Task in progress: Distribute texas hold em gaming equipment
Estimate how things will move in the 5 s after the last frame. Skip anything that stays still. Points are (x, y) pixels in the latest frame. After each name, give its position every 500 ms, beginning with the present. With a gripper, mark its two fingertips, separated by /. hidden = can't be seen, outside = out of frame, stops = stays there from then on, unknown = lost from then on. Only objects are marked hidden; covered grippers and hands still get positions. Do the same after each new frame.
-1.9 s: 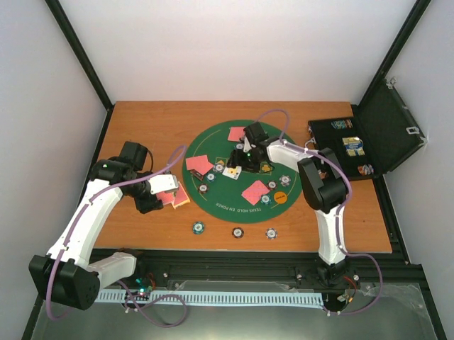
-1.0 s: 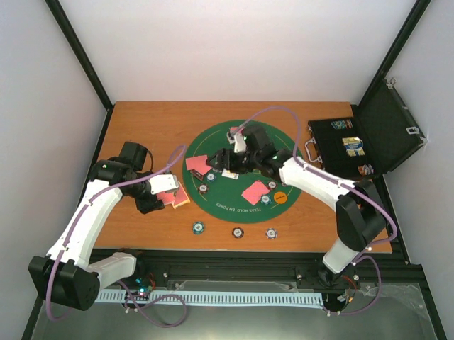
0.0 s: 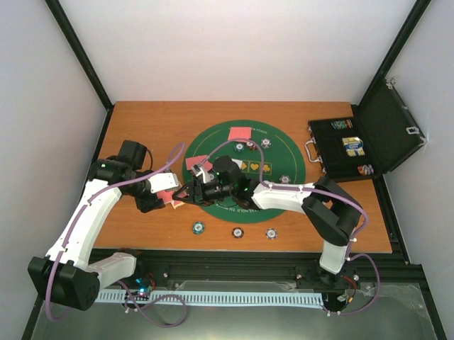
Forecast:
red-backed court card: (165, 193) (165, 193) (165, 193) (167, 193) (176, 190) (201, 176) (229, 167) (235, 176) (234, 183) (236, 180) (240, 176)
robot's right gripper: (173, 197)/(182, 200) (164, 196)/(172, 200) (156, 196)/(164, 201) (163, 195)/(169, 199) (172, 193)/(175, 194) (204, 178)/(204, 178) (245, 154)/(245, 153) (244, 163)/(245, 163) (236, 181)/(244, 168) (239, 177)/(253, 168) (244, 184)/(258, 181)

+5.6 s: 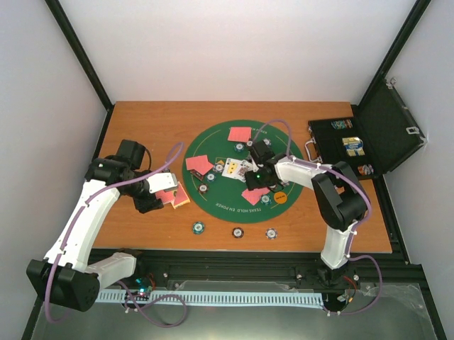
playing card with yellow center: (164, 193) (164, 193) (164, 193) (164, 193) (165, 192) (165, 192) (167, 191) (173, 188) (188, 180) (223, 160) (245, 157)
pair of red-backed cards: (255, 192) (250, 199) (243, 206) stops
robot's right gripper: (247, 185)/(261, 182) (247, 186)/(259, 185) (241, 200)/(253, 198) (219, 182)/(234, 183) (181, 193)/(190, 196) (160, 194)/(168, 199) (156, 197)/(163, 201) (168, 193)/(172, 195) (180, 189)/(181, 189) (226, 150)/(227, 150) (256, 156)/(256, 156)

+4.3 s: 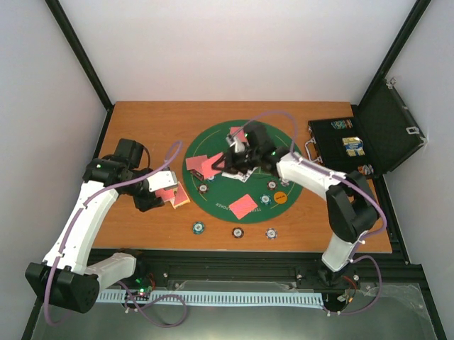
playing card with yellow center: (212, 165) (245, 150) (245, 173) (243, 177) (251, 173) hidden (252, 173) stops
robot's right gripper: (212, 168)/(212, 168) (253, 150)/(253, 150) (253, 168)/(258, 163) (245, 179)/(258, 167) (227, 173)/(247, 169) (182, 185)/(197, 186) (170, 190)/(182, 192) (159, 199)/(169, 202) (165, 194)/(172, 196) (168, 191)/(177, 194) (158, 193)/(165, 197)

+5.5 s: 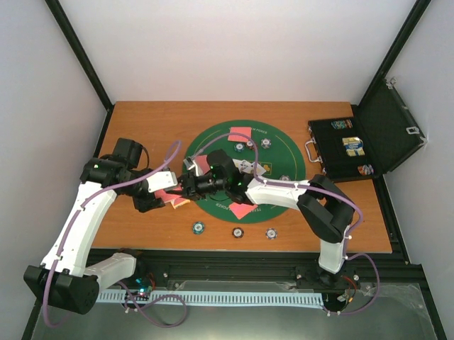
red-backed playing card: (170, 192) (184, 188) (197, 184) (219, 173) (256, 162) hidden hidden hidden (262, 167) stops
robot's right gripper: (167, 191)/(172, 193) (172, 190)/(173, 191) (196, 182)/(196, 182) (213, 178)/(213, 178) (265, 154)/(266, 155) (270, 161)/(276, 163) (272, 150)/(286, 155) (213, 176)/(229, 180) (186, 184)/(200, 188) (176, 191)/(189, 196) (160, 196)/(173, 200)

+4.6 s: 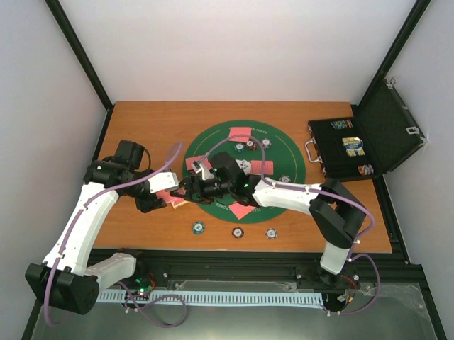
deck of red-backed cards: (164, 194) (164, 194) (164, 195) (164, 195) (165, 195) (168, 198) (173, 195) (160, 195) (156, 202) (155, 205) (154, 205)
red-backed playing card: (167, 193) (167, 193) (167, 193) (172, 193) (185, 191) (222, 166) (267, 161) (268, 165) (266, 169) stops
robot's left gripper: (160, 187)/(165, 205) (160, 187)/(165, 205) (160, 188)/(165, 206) (160, 188)/(165, 206) (159, 190)/(164, 207) (160, 192)/(165, 209) (165, 190)/(170, 205) (153, 190)/(160, 203) (148, 198)/(155, 211) (145, 193)/(157, 213) (144, 155)/(164, 169)
robot's right gripper: (171, 194)/(184, 198) (158, 195)/(170, 200) (158, 197)/(168, 201) (169, 193)/(177, 196) (187, 192)/(189, 193) (227, 164)/(227, 164) (271, 161)/(271, 161) (270, 164)/(271, 165) (267, 157)/(286, 167) (278, 153)/(301, 161) (310, 161)/(338, 169)

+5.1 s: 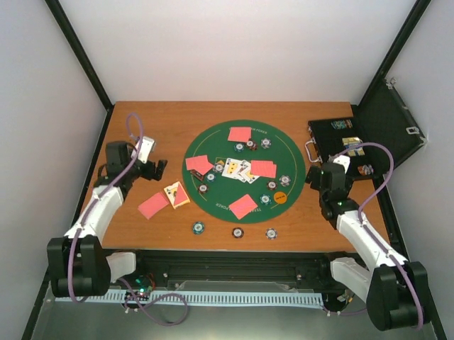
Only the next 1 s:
robot's left gripper: (143, 153)/(166, 162) (141, 158)/(164, 160) (135, 158)/(159, 158)
robot's right gripper: (316, 167)/(343, 175) (317, 163)/(344, 170) (311, 160)/(338, 164)

